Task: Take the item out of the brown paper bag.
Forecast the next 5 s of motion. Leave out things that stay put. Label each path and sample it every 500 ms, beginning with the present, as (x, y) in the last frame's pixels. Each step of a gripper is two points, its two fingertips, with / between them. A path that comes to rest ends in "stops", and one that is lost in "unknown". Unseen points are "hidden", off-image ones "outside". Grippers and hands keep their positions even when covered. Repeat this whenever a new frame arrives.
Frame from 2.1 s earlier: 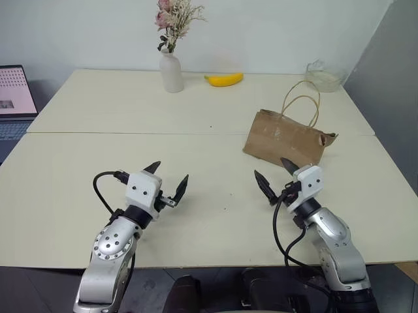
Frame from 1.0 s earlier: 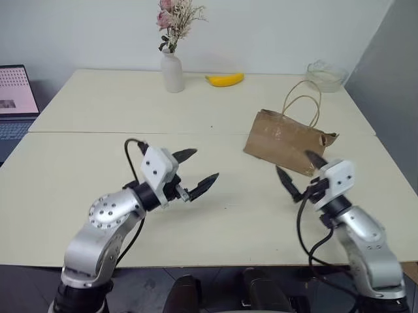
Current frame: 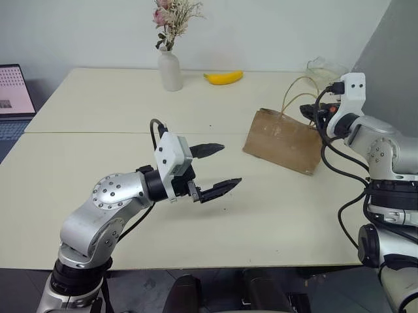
brown paper bag: (287, 138) (278, 129) (250, 117) (232, 120) (238, 123) (233, 115) (213, 118) (208, 124) (213, 128) (216, 129) (220, 131)
left gripper: (225, 147)/(242, 179) (211, 146)/(232, 173) (184, 143)/(211, 162) (173, 142)/(201, 160) (167, 141)/(195, 159) (164, 140)/(192, 159) (162, 141)/(190, 159) (154, 145)/(182, 162) (152, 145)/(180, 163) (155, 141)/(183, 159) (158, 137)/(186, 156)
right gripper: (300, 108)/(316, 104) (291, 89)/(294, 88) (254, 66)/(258, 64) (227, 75)/(230, 73) (240, 79)/(244, 77) (226, 62)/(229, 60) (204, 65)/(207, 63) (204, 76)/(207, 74) (212, 86)/(219, 82) (216, 97)/(230, 88) (221, 107)/(241, 94)

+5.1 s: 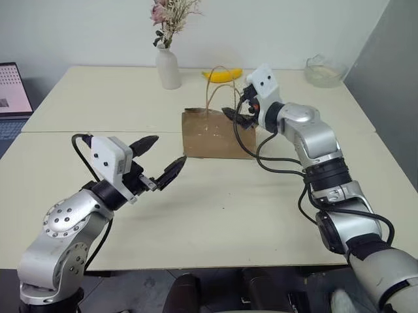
brown paper bag: (220, 132) (220, 132) (220, 132) (220, 132) (221, 132) (224, 133) (226, 134) (226, 134) (226, 133) (228, 139) (229, 156)
left gripper: (159, 136)/(187, 156) (171, 111)/(187, 123) (185, 91)/(188, 95) (195, 117)/(197, 120) (191, 121)/(193, 124) (192, 98)/(194, 101) (202, 126)/(204, 130) (196, 124)/(198, 127) (198, 100)/(200, 103) (204, 123)/(206, 127) (205, 150)/(207, 153)
right gripper: (221, 109)/(243, 95) (238, 137)/(261, 115) (251, 163)/(277, 139) (254, 175)/(279, 152) (258, 190)/(279, 164) (255, 185)/(277, 158) (253, 187)/(274, 161) (253, 191)/(272, 163) (249, 182)/(269, 155) (255, 187)/(273, 159) (261, 191)/(279, 162)

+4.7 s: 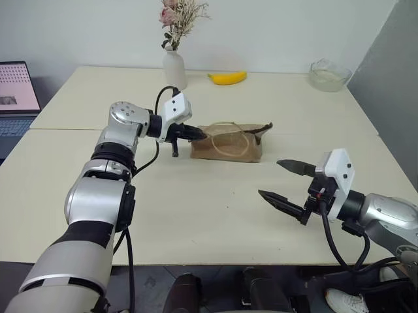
brown paper bag: (229, 142) (230, 166) (231, 171) (231, 171) (231, 171) (231, 171) (230, 173) (229, 174) (228, 170) (228, 160) (227, 160)
left gripper: (204, 133)/(207, 137) (205, 161)/(207, 164) (195, 183)/(192, 204) (218, 201)/(213, 230) (225, 208)/(217, 231) (231, 217)/(228, 223) (233, 219)/(231, 222) (232, 221)/(230, 224) (232, 196)/(231, 199) (239, 110)/(240, 113) (234, 103)/(236, 106)
right gripper: (258, 190)/(276, 162) (263, 191)/(280, 162) (259, 204)/(274, 173) (260, 225)/(270, 192) (260, 231)/(270, 198) (258, 252)/(265, 217) (233, 254)/(239, 220) (226, 237)/(229, 228) (224, 230)/(226, 228) (222, 227)/(224, 225) (223, 226)/(227, 218)

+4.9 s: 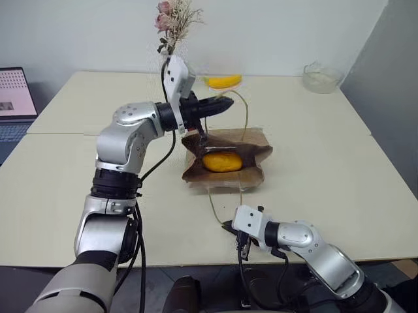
brown paper bag: (227, 159) (229, 162) (227, 162) (228, 163) (229, 163) (227, 160) (224, 153) (221, 147) (219, 147) (214, 143) (210, 138)
yellow-orange mango: (222, 162) (223, 162) (223, 163) (222, 164) (222, 167) (226, 168) (260, 152) (305, 143) (303, 165) (302, 163) (302, 159)
left gripper: (233, 99)/(234, 102) (241, 117)/(242, 120) (242, 123)/(243, 126) (243, 109)/(244, 112) (244, 103)/(245, 106) (240, 101)/(241, 104) (233, 102)/(235, 106) (230, 107)/(231, 110) (223, 107)/(224, 110) (199, 103)/(206, 112) (173, 101)/(186, 114)
right gripper: (221, 226)/(223, 223) (230, 226)/(244, 196) (213, 184)/(234, 162) (214, 182)/(232, 161) (212, 179)/(228, 160) (219, 179)/(233, 160) (255, 164)/(269, 144) (297, 156)/(314, 137) (283, 174)/(300, 151) (260, 162)/(281, 137) (255, 156)/(275, 132)

